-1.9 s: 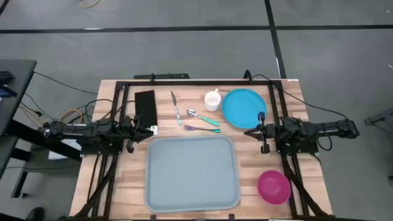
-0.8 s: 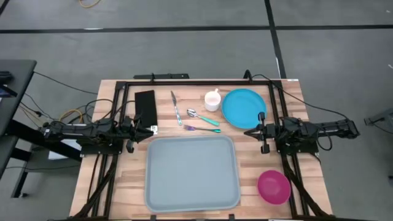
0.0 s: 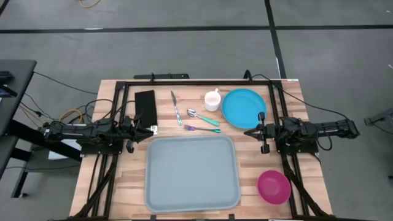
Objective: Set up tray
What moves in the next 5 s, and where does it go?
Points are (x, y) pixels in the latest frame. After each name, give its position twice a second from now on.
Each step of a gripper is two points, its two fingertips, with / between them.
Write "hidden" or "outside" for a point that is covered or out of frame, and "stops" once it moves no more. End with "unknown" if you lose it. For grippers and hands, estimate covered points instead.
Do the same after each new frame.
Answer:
robot's right gripper: (244, 133)/(244, 133) (244, 133)/(244, 133) (244, 133)/(244, 133) (244, 134)/(244, 133) (247, 121)/(247, 121) (245, 111)/(245, 111) (221, 95)/(221, 95) (220, 91)/(220, 91) (213, 101)/(215, 97) (208, 103)/(210, 97) (208, 108)/(210, 103)

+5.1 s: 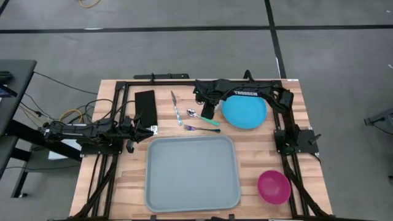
white cup: (212, 101) (212, 101) (214, 99) (221, 126) (223, 141) stops
robot's right gripper: (207, 107)/(208, 103) (208, 103)/(208, 103) (210, 106)/(210, 106) (217, 128)/(217, 128) (217, 145)/(217, 145) (219, 147)/(219, 147) (216, 147)/(216, 147) (219, 148)/(220, 148) (216, 148)/(218, 146) (213, 145)/(216, 143) (219, 132)/(221, 129)

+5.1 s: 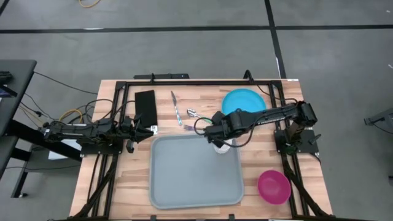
blue plate: (244, 109) (244, 109) (244, 109) (244, 109) (244, 109) (244, 109) (244, 109) (244, 109) (244, 108) (239, 105) (224, 106)
robot's right gripper: (223, 128)/(227, 124) (227, 122)/(233, 114) (251, 117)/(257, 114) (255, 120)/(260, 115) (254, 125)/(255, 119) (245, 126)/(246, 120) (243, 129)/(243, 124) (241, 130)/(241, 124) (240, 130)/(240, 126) (242, 122)/(242, 122) (233, 111)/(233, 111)

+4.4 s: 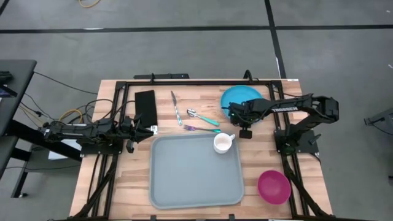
blue plate: (243, 105) (227, 106) (212, 107) (202, 135) (200, 165) (202, 176) (208, 176) (211, 176) stops
robot's right gripper: (241, 124)/(241, 123) (236, 112)/(236, 112) (225, 124)/(225, 124) (215, 156)/(215, 156) (214, 188)/(214, 188) (213, 199)/(213, 199) (214, 201)/(214, 201) (216, 203)/(216, 203) (216, 204)/(216, 202) (214, 202)/(214, 201) (231, 193)/(231, 191)

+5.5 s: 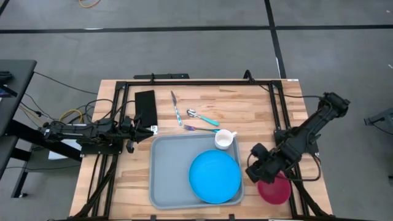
pink bowl: (274, 187) (274, 187) (274, 187) (274, 187) (274, 187) (274, 187) (276, 187) (274, 186) (264, 171) (245, 168) (225, 166)
robot's right gripper: (254, 169)/(255, 168) (266, 184)/(268, 183) (255, 187)/(258, 185) (255, 187)/(259, 186) (255, 190)/(260, 189) (258, 191)/(262, 189) (259, 191)/(262, 191) (259, 191)/(259, 191) (251, 176)/(251, 176) (230, 180)/(230, 180) (233, 181)/(233, 181)

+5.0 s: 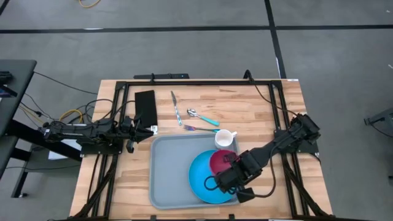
pink bowl: (225, 166) (223, 169) (220, 172) stops
robot's right gripper: (233, 181)/(233, 181) (228, 182)/(228, 182) (229, 187)/(229, 187) (227, 187)/(227, 186) (230, 190)/(229, 187) (222, 190)/(220, 188) (232, 159)/(230, 157) (254, 142)/(252, 139) (271, 131)/(269, 129) (275, 135)/(273, 132) (270, 140)/(268, 138)

